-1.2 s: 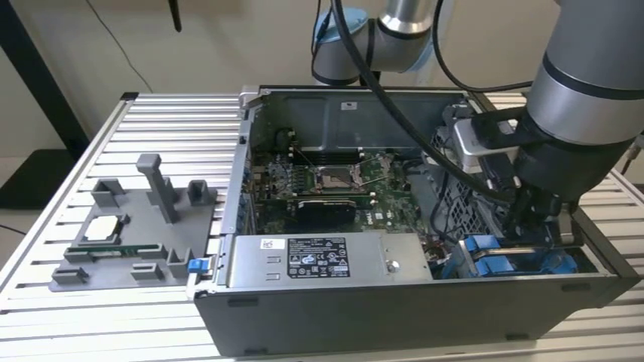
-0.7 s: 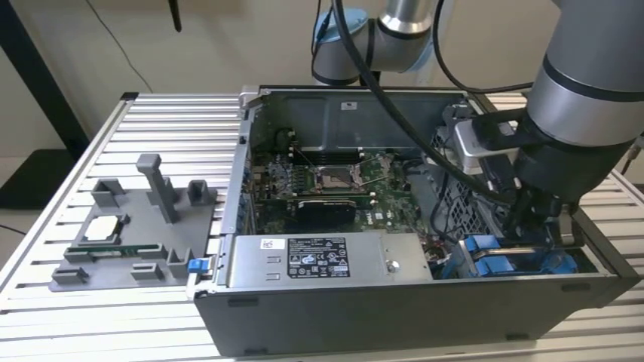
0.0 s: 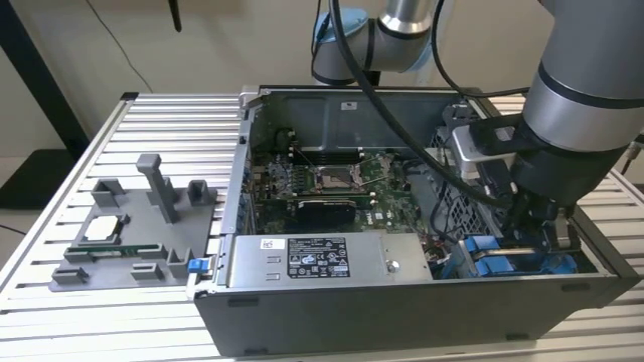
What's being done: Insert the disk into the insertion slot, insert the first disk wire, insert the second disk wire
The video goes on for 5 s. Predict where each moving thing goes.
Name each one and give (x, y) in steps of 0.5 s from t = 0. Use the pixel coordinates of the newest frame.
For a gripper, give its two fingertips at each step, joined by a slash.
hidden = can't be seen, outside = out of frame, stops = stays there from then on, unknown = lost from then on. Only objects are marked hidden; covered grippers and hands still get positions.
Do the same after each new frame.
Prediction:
gripper: (511, 236)/(511, 236) (505, 194)/(534, 259) (510, 187)/(540, 252) (513, 180)/(543, 245) (509, 171)/(535, 237) (514, 200)/(514, 200) (515, 202)/(515, 202) (515, 204)/(515, 204) (518, 213)/(518, 213) (523, 223)/(523, 223) (521, 228)/(521, 228)

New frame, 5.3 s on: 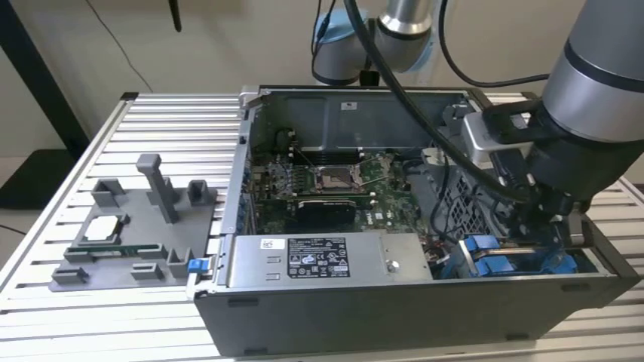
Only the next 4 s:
gripper: (517, 229)/(517, 229) (516, 232)/(516, 232) (514, 232)/(514, 232) (512, 230)/(512, 230) (513, 231)/(513, 231) (513, 233)/(513, 233) (511, 236)/(511, 236) (502, 201)/(529, 264) (509, 188)/(539, 252)

